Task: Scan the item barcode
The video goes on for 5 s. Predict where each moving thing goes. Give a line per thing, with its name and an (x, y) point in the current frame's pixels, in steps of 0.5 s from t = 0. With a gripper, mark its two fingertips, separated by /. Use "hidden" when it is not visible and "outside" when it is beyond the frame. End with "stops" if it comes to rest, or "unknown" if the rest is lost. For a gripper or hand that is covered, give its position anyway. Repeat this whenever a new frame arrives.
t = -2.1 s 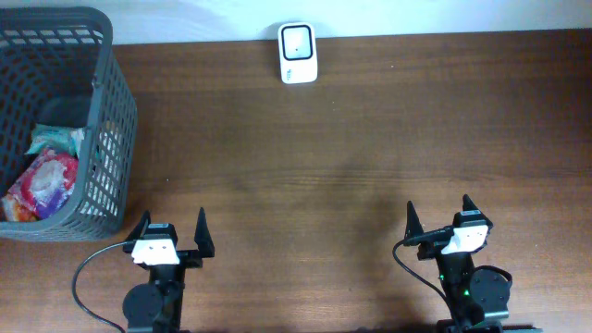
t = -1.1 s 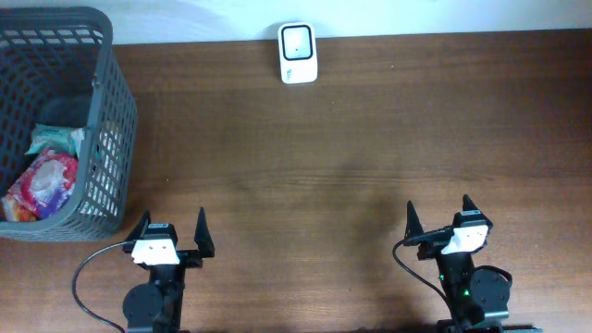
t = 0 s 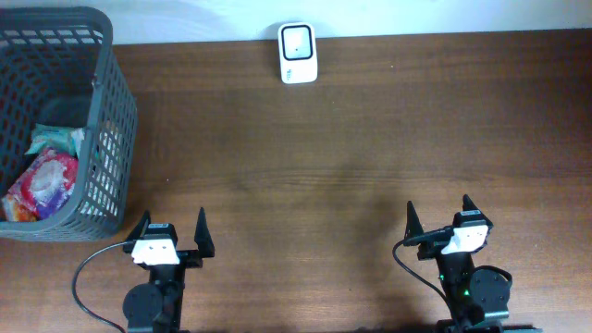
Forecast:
red and purple package: (43, 183) (43, 183) (43, 183) hidden (43, 183) (43, 183) (43, 183) (43, 183) (41, 157) (72, 98) (175, 72)
robot's left gripper: (151, 211)/(200, 209) (137, 213)/(204, 236) (121, 105)/(187, 117) (82, 50)/(144, 44) outside/(13, 78) (32, 164)/(64, 145) (64, 185)/(84, 174) (58, 183)/(85, 168) (73, 178)/(74, 178) (25, 70)/(26, 69) (206, 50)/(207, 49)

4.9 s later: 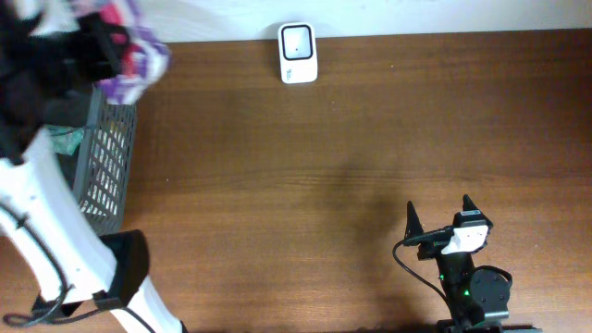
red and purple package: (125, 51) (313, 130) (329, 141) stops
small orange pack: hidden (45, 202) (45, 202) hidden (45, 202) (45, 202) (45, 202) (37, 197) (53, 135) (138, 71) (244, 117)
robot's left gripper: (134, 35)/(135, 34) (328, 108)/(328, 108) (325, 119)/(349, 120) (144, 39)/(188, 30) (2, 114)/(45, 91) (24, 191)/(60, 176) (47, 201)/(72, 194) (56, 209)/(60, 207) outside (220, 78)/(220, 78) (281, 127)/(281, 127)

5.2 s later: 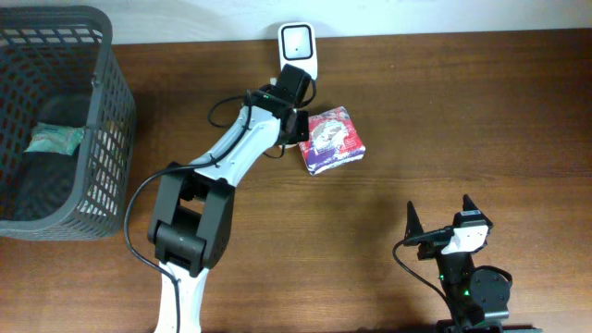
red and purple package: (329, 141) (349, 142) stops
small orange pack: (287, 136) hidden hidden hidden (305, 137) stops
white tube with gold cap: (105, 161) (105, 161) (105, 161) (105, 161) (105, 161) (105, 161) (87, 145) (48, 118) (122, 68) (231, 108) (276, 133)
robot's left gripper: (293, 133)/(293, 133) (310, 133)/(310, 133) (281, 130)/(313, 131) outside/(56, 66) (27, 160)/(75, 137) (87, 186)/(125, 174) (113, 177)/(116, 176) (49, 108)/(52, 106) (108, 61)/(111, 59) (252, 118)/(255, 117) (273, 145)/(281, 144)

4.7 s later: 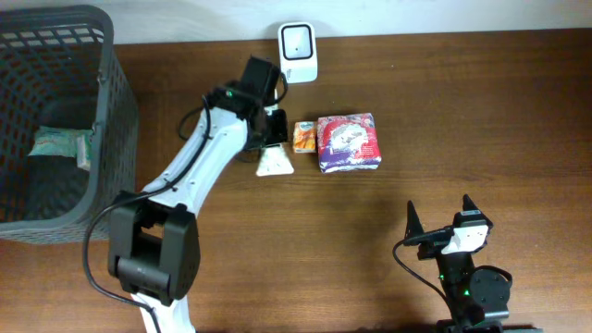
small teal and white tissue pack: (87, 150) (87, 150) hidden (87, 150) (87, 150) (87, 150) (60, 117) (74, 105) (253, 105) (298, 120) (297, 142)
robot's left gripper: (274, 137)/(277, 137) (267, 142)/(292, 138) (184, 80)/(217, 70) outside/(22, 82) (55, 157)/(79, 146) (85, 170)/(106, 161) (81, 147)/(83, 146) (90, 121)/(92, 121) (251, 119)/(252, 119) (304, 135)/(306, 135) (295, 146)/(322, 140)

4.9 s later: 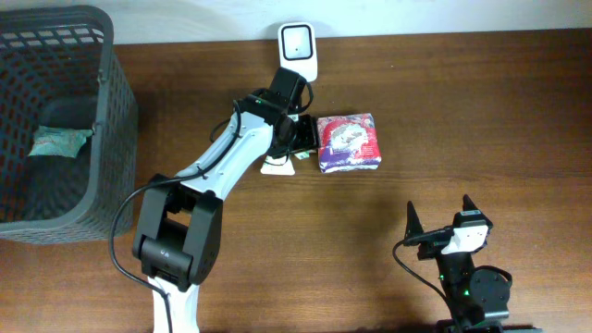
mint green wipes pouch: (60, 142) (60, 142) (60, 142) (60, 142) (60, 142) (47, 122) (61, 86) (196, 115) (245, 155) (245, 160) (245, 160)
robot's left gripper: (295, 147)/(319, 141) (214, 91)/(250, 84) outside/(1, 78) (26, 129)/(70, 110) (49, 157)/(74, 124) (69, 143)/(70, 142) (9, 62)/(10, 60) (241, 120)/(244, 120) (229, 122)/(261, 127) (170, 132)/(185, 132) (114, 134)/(122, 132)

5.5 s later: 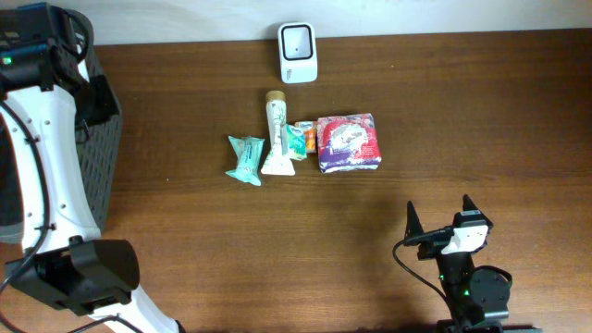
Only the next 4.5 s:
red and purple package: (349, 142) (349, 142) (349, 142) (349, 142) (349, 142) (349, 144) (395, 139) (397, 150) (363, 150) (344, 147)
robot's left gripper: (92, 119)/(102, 116) (118, 141)/(177, 131) (128, 132)/(184, 122) stops
robot's right gripper: (412, 203)/(460, 198) (412, 203)/(460, 198) (397, 217)/(442, 187) (408, 144)/(463, 113) (373, 129)/(407, 130) (358, 147)/(375, 151) (395, 139)/(396, 139) (436, 137)/(436, 137) (317, 146)/(358, 131) (368, 124)/(395, 133)

